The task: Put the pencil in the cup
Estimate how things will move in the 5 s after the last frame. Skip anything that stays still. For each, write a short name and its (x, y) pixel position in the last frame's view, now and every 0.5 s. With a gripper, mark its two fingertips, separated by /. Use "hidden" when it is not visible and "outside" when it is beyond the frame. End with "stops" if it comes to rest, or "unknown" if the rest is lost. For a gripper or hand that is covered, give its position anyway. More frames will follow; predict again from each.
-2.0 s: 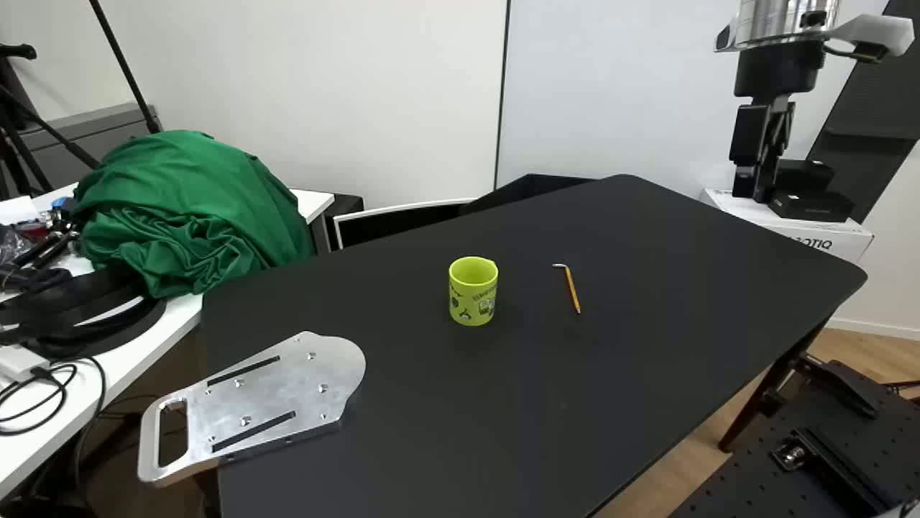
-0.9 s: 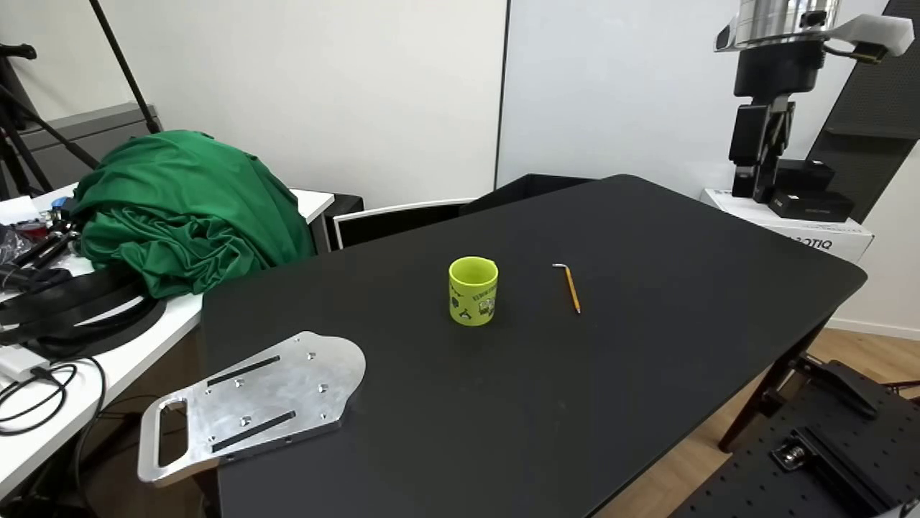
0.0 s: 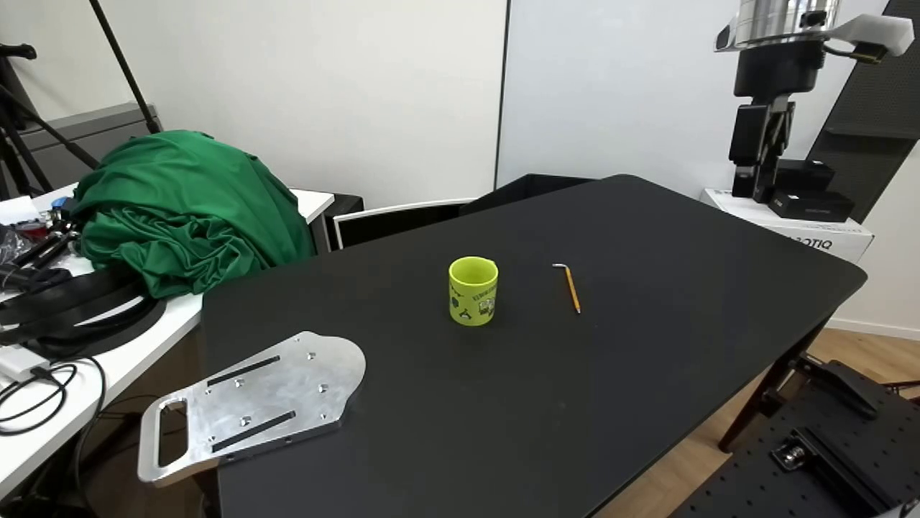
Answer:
gripper: (762, 185)/(743, 196) (761, 185)/(742, 196) (698, 180)/(665, 186) (628, 183)/(586, 180) (605, 209)/(562, 204) (606, 247)/(563, 242) (607, 256)/(564, 253) (602, 263)/(560, 260) (598, 268)/(557, 266) (596, 275)/(556, 273) (589, 280)/(561, 279)

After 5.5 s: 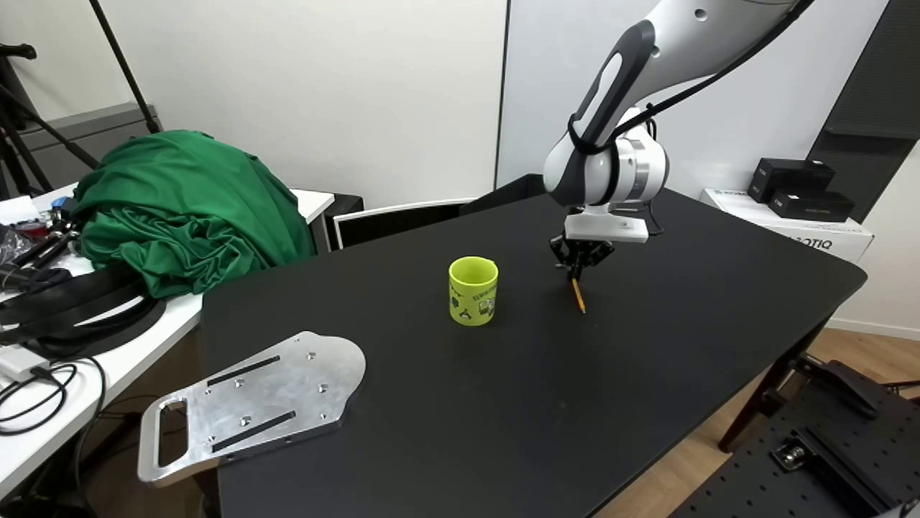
orange pencil: (576, 289) (579, 280) (581, 248) (595, 215) (566, 176) (522, 159) (503, 184) (495, 200) (488, 218) (484, 237) (484, 249)
gripper: (576, 278)/(571, 278) (579, 273)/(575, 273) (582, 244)/(578, 243) (595, 222)/(590, 220) (563, 197)/(558, 195) (517, 182)/(512, 180) (502, 208)/(497, 206) (492, 226)/(487, 225) (488, 240)/(483, 238) (484, 258)/(480, 257) (485, 270)/(481, 268)

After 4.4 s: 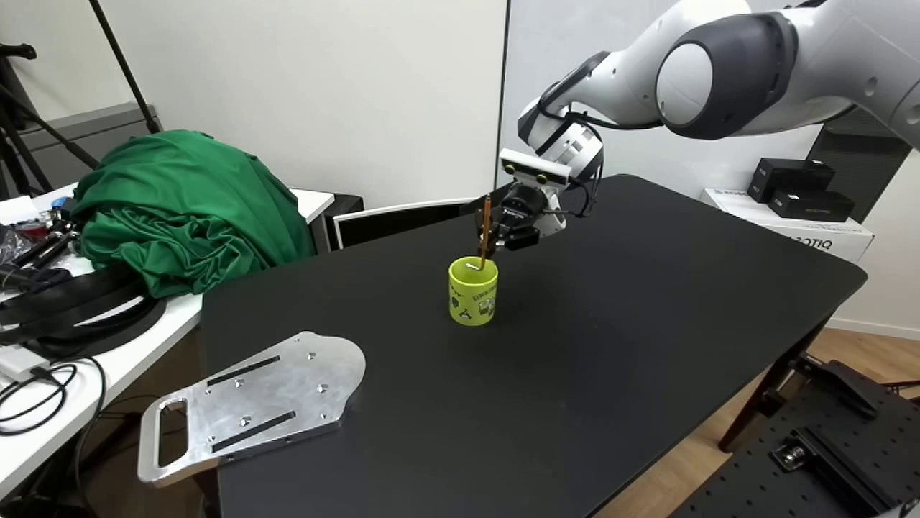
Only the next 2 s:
orange pencil: (484, 235) (484, 246) (485, 256) (487, 263) (488, 271)
gripper: (485, 255)/(481, 253) (484, 268)/(480, 266) (494, 272)/(474, 264) (509, 243)/(466, 226) (516, 193)/(468, 172)

